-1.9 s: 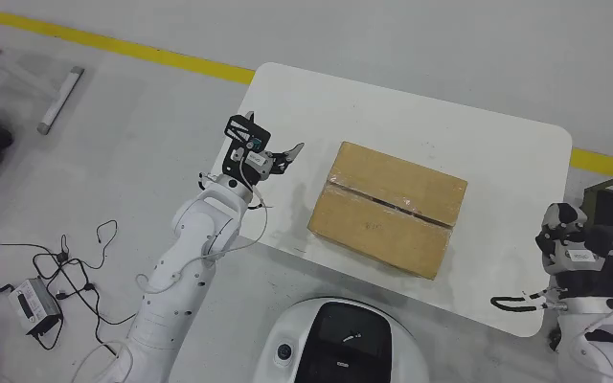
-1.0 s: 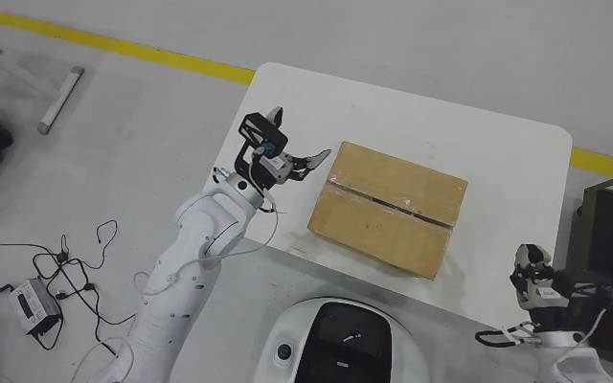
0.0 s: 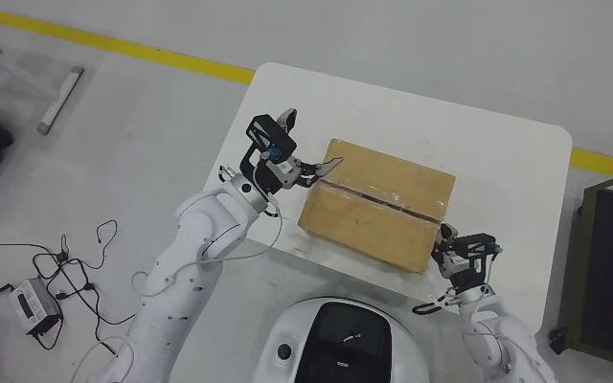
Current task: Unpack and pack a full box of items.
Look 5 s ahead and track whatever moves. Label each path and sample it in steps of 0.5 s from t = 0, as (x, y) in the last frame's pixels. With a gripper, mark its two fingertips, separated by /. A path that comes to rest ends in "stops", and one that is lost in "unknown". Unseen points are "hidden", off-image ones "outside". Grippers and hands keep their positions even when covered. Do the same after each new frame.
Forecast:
left gripper: (294, 109)/(343, 158) (357, 131)/(394, 192) (382, 157)/(409, 216) (405, 179)/(419, 236) (414, 188)/(416, 236) (415, 194)/(413, 235) (410, 194)/(409, 229) (405, 196)/(404, 214) (400, 194)/(401, 206) (397, 190)/(398, 197) (371, 167)/(373, 173)
right gripper: (443, 225)/(449, 229) (476, 227)/(485, 229) (506, 232)/(515, 235) (507, 233)/(516, 236) (511, 238)/(520, 240) (510, 239)/(520, 241) (508, 238)/(518, 240) (508, 237)/(517, 239) (508, 236)/(517, 238) (511, 232)/(521, 234) (509, 230)/(520, 232)

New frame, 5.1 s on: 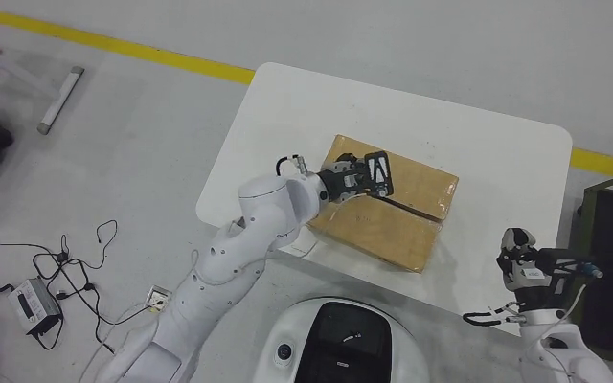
left gripper: (365, 162)/(367, 168) (321, 139)/(323, 145) (291, 130)/(293, 136) (261, 122)/(264, 127) (246, 123)/(253, 132) (242, 121)/(259, 144) (256, 115)/(288, 161) (291, 124)/(320, 175) (325, 134)/(352, 189) (312, 125)/(339, 178) (306, 125)/(334, 178)
right gripper: (509, 230)/(519, 232) (505, 231)/(515, 234) (504, 232)/(514, 234) (503, 233)/(514, 235) (503, 234)/(513, 236) (502, 235)/(512, 237) (495, 237)/(509, 236) (470, 246)/(495, 236) (446, 256)/(482, 236) (414, 255)/(447, 230) (407, 244)/(440, 221)

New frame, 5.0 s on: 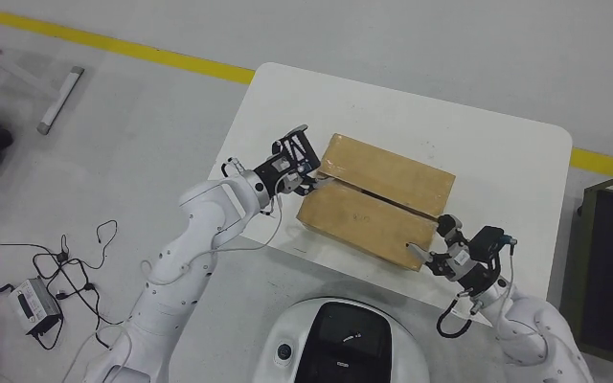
brown cardboard box: (376, 202) (368, 202) (365, 203) (368, 202) (371, 201) (372, 201) (371, 202) (371, 204) (371, 206) (374, 213) (374, 217)
left gripper: (306, 125)/(334, 178) (306, 127)/(331, 179) (302, 123)/(329, 177) (307, 112)/(335, 168) (323, 143)/(343, 173) (346, 183)/(357, 198) (357, 203)/(362, 211) (359, 211)/(363, 218) (362, 218)/(364, 225) (363, 219)/(365, 225) (367, 214)/(368, 221)
right gripper: (407, 244)/(440, 221) (408, 241)/(425, 226) (412, 238)/(418, 235) (420, 240)/(424, 237) (426, 247)/(430, 243) (422, 259)/(432, 242) (414, 266)/(429, 240) (407, 266)/(420, 243) (401, 265)/(411, 246) (399, 269)/(406, 261) (396, 284)/(407, 262)

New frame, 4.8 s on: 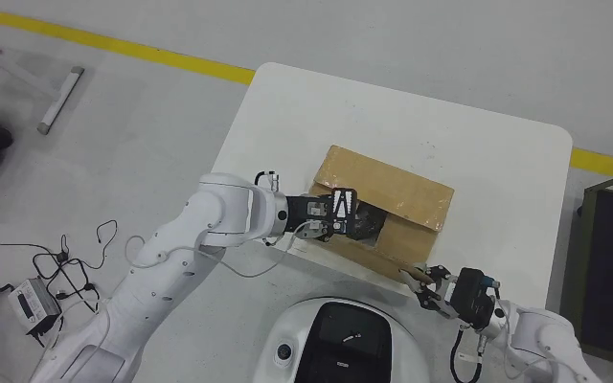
brown cardboard box: (374, 216) (374, 217) (374, 218) (374, 218) (372, 221) (371, 223) (370, 226) stops
left gripper: (365, 213)/(367, 219) (370, 217)/(371, 223) (370, 219)/(371, 225) (371, 238)/(371, 244) (367, 255)/(365, 260) (355, 263)/(353, 269) (343, 267)/(341, 272) (336, 263)/(334, 270) (330, 258)/(330, 265) (330, 241)/(330, 258) (335, 207)/(335, 246)
right gripper: (399, 271)/(405, 266) (391, 303)/(410, 257) (393, 293)/(400, 282) (394, 299)/(402, 278) (423, 297)/(443, 254) (455, 255)/(467, 239) (455, 246)/(463, 240) (450, 245)/(458, 240) (449, 244)/(457, 239) (452, 243)/(460, 238) (458, 239)/(467, 234)

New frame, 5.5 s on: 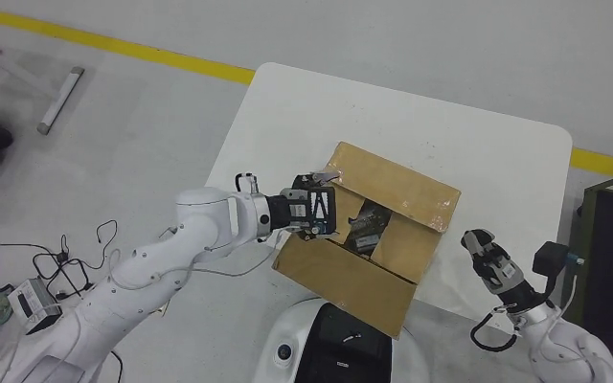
left gripper: (341, 173)/(340, 234) (351, 171)/(347, 229) (362, 168)/(353, 224) (375, 167)/(361, 217) (382, 169)/(365, 207) (374, 174)/(364, 199) (365, 182)/(362, 195) (365, 158)/(360, 186) (363, 115)/(358, 166) (360, 100)/(355, 156) (359, 98)/(354, 153)
right gripper: (465, 235)/(474, 231) (470, 234)/(480, 230) (475, 233)/(486, 230) (481, 233)/(492, 230) (484, 235)/(494, 232) (485, 234)/(496, 232) (489, 233)/(499, 230) (485, 235)/(495, 232) stops

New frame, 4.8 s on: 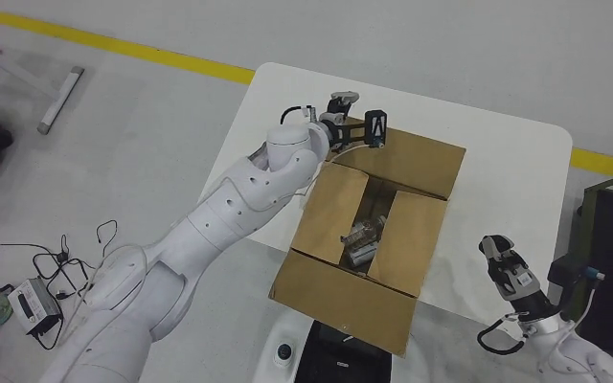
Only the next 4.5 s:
left gripper: (358, 96)/(353, 151) (360, 101)/(355, 156) (367, 94)/(363, 152) (378, 122)/(375, 182) (390, 164)/(385, 223) (385, 179)/(382, 237) (375, 192)/(377, 247) (364, 196)/(373, 248) (357, 196)/(374, 242) (355, 206)/(367, 233)

